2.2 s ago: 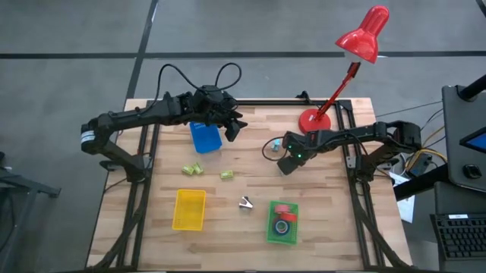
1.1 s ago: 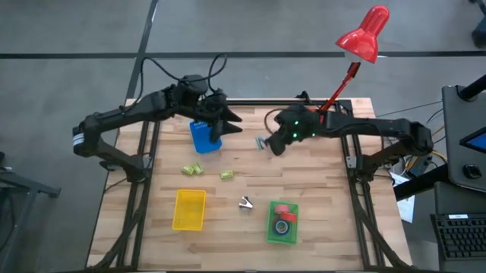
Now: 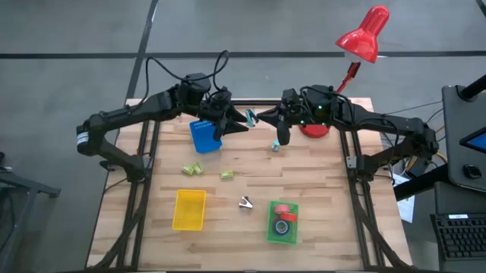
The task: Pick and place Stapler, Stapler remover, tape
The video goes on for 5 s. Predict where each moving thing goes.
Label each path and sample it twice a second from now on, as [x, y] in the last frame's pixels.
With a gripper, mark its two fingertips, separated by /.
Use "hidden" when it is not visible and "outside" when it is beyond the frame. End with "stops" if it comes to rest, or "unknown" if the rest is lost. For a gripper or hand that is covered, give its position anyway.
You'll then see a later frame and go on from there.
teal and black mini stapler: [251, 118] [251, 121] [251, 121] [250, 119] [249, 118] [247, 112] [242, 108] [225, 123] [209, 138] [210, 140] [211, 142]
robot's left gripper: [247, 120]/[247, 128] [249, 124]/[247, 131] [248, 126]/[248, 130] [249, 127]/[249, 129] [249, 126]/[249, 127] [249, 125]/[249, 125] [243, 112]/[243, 112] [218, 122]/[218, 122] [206, 140]/[207, 140] [206, 137]/[207, 138] [212, 130]/[215, 131]
robot's right gripper: [258, 117]/[258, 117] [258, 119]/[258, 119] [257, 118]/[257, 118] [255, 118]/[255, 117] [255, 118]/[255, 118] [256, 119]/[256, 118] [257, 123]/[259, 118] [259, 121]/[263, 116] [260, 122]/[263, 118] [263, 130]/[267, 127] [269, 142]/[273, 141]

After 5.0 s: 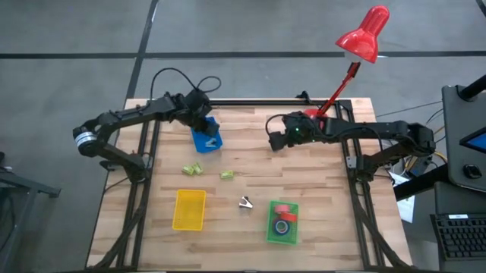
robot's left gripper: [212, 130]/[215, 131] [229, 110]/[231, 111] [237, 103]/[239, 106] [238, 101]/[239, 104] stops
robot's right gripper: [269, 142]/[273, 141] [274, 149]/[278, 150] [277, 147]/[280, 149] [280, 145]/[282, 147] [281, 144]/[283, 147] [281, 142]/[283, 145] [278, 141]/[280, 144] [276, 142]/[278, 145] [275, 142]/[277, 145] [270, 145]/[272, 148] [272, 146]/[274, 148]

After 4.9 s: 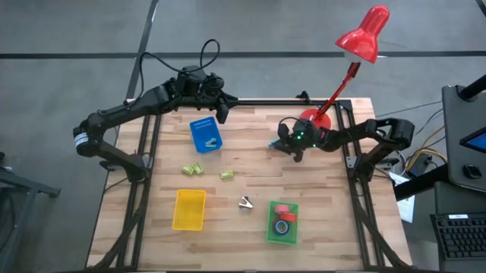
light blue mini stapler: [274, 143] [274, 143] [274, 143] [274, 143] [273, 142] [273, 142] [272, 140] [265, 135] [253, 124] [241, 114] [232, 105]
robot's left gripper: [237, 99]/[238, 102] [236, 99]/[238, 102] [236, 99]/[238, 102] [236, 99]/[238, 101] [236, 99]/[238, 101] [236, 99]/[238, 101] [236, 99]/[238, 102] [236, 99]/[238, 102] [235, 100]/[237, 103] [222, 105]/[224, 106] [220, 107]/[222, 108]
robot's right gripper: [272, 145]/[273, 147] [273, 143]/[275, 146] [276, 141]/[277, 143] [274, 140]/[275, 143] [273, 140]/[275, 143] [275, 140]/[275, 141] [275, 141]/[275, 141] [270, 138]/[270, 138] [258, 130]/[258, 130] [245, 116]/[245, 116] [238, 106]/[238, 106]

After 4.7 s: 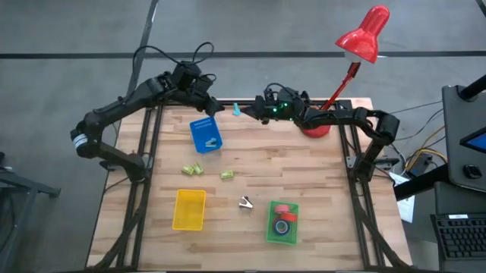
light blue mini stapler: [236, 110] [229, 102] [229, 102] [229, 100] [229, 99] [229, 99] [229, 99] [220, 110] [211, 120] [206, 129] [206, 134]
robot's left gripper: [221, 107]/[224, 108] [219, 106]/[221, 107] [221, 103]/[222, 103] [221, 103]/[223, 103] [223, 102]/[225, 102] [226, 104]/[228, 104] [228, 103]/[228, 103] [218, 110]/[218, 110] [202, 125]/[202, 125] [203, 134]/[204, 135] [207, 133]/[209, 133]
robot's right gripper: [241, 110]/[241, 110] [235, 102]/[235, 102] [234, 103]/[234, 103] [234, 101]/[234, 101] [234, 100]/[234, 100] [233, 100]/[233, 100] [233, 101]/[233, 101] [233, 105]/[233, 106] [234, 120]/[236, 121] [241, 145]/[242, 145] [245, 161]/[245, 160]

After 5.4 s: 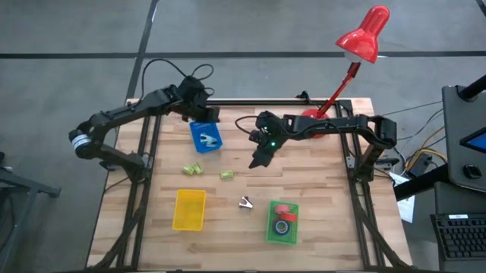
dark metal staple remover: [246, 203] [246, 203] [246, 203] [246, 203] [246, 203] [245, 204] [241, 186] [238, 169] [238, 141] [235, 120] [233, 117]
robot's left gripper: [217, 121]/[219, 121] [222, 108]/[224, 109] [222, 115]/[223, 116] [218, 117]/[219, 118] [217, 118]/[218, 119] [217, 118]/[218, 119] [217, 117]/[218, 118] [217, 117]/[218, 118] [220, 117]/[220, 118] [222, 113]/[221, 119] [223, 113]/[222, 119]
robot's right gripper: [250, 168]/[250, 166] [253, 180]/[255, 176] [253, 192]/[254, 187] [249, 200]/[251, 196] [246, 201]/[248, 197] [245, 201]/[246, 198] [245, 197]/[245, 197] [240, 170]/[240, 170] [242, 133]/[242, 133] [242, 116]/[242, 116] [240, 110]/[240, 110]

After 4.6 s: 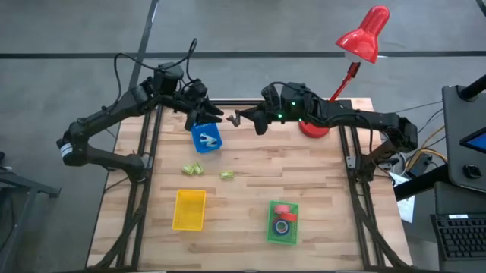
dark metal staple remover: [234, 118] [233, 116] [233, 116] [233, 115] [227, 116] [217, 116] [207, 117] [207, 129] [207, 140] stops
robot's left gripper: [222, 114]/[221, 120] [224, 113]/[223, 119] [226, 114]/[225, 118] [228, 114]/[227, 118] [227, 115]/[227, 116] [224, 116]/[224, 116] [206, 117]/[206, 117] [202, 129]/[202, 130] [210, 128]/[213, 131] [219, 133]/[221, 134] [226, 136]/[230, 137]
robot's right gripper: [241, 114]/[241, 114] [240, 110]/[240, 110] [240, 110]/[240, 110] [240, 110]/[240, 110] [240, 110]/[240, 110] [240, 110]/[240, 110] [244, 111]/[248, 108] [244, 111]/[248, 109] [247, 116]/[247, 115] [265, 124]/[265, 124] [290, 141]/[290, 141]

